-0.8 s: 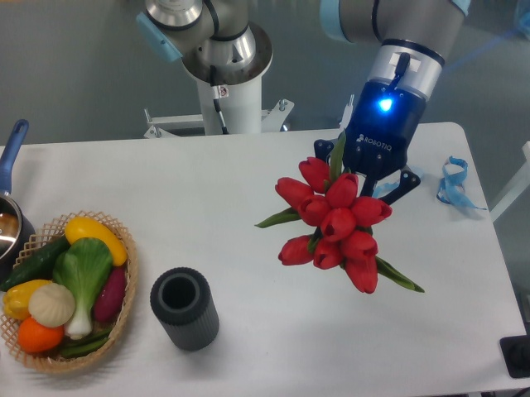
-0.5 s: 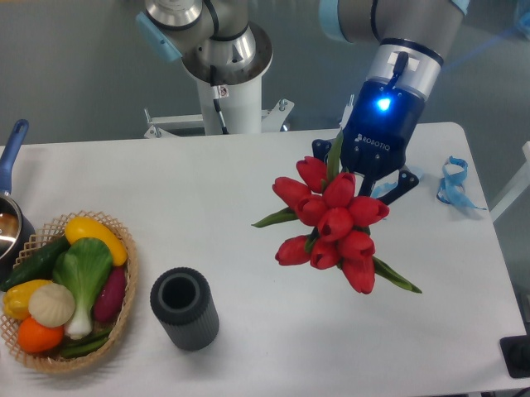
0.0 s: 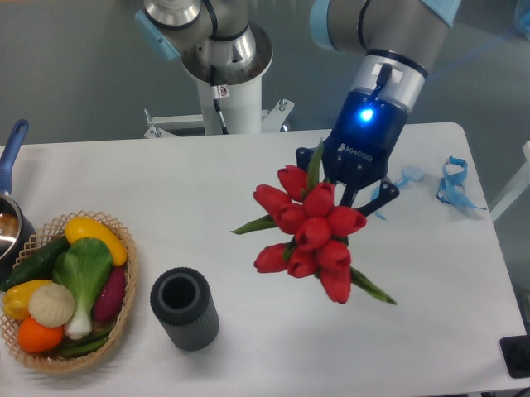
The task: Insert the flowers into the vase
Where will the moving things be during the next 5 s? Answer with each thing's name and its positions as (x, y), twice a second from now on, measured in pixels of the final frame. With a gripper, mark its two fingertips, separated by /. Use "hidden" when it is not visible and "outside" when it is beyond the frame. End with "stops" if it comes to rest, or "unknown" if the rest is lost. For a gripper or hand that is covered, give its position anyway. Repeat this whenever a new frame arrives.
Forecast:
red tulip bouquet: (313, 232) (250, 223) (186, 215) (123, 207) (128, 224) (148, 246) (170, 270) (175, 281) (172, 289) (171, 293) (171, 295)
gripper: (328, 243)/(310, 234) (240, 246)/(225, 233) (160, 225)/(151, 210) (131, 239)/(124, 223) (133, 250)/(126, 234) (146, 268)/(139, 252) (175, 288)/(167, 273) (176, 293)/(168, 279) (191, 315)/(171, 280) (220, 318)/(189, 273) (350, 290)/(307, 260)

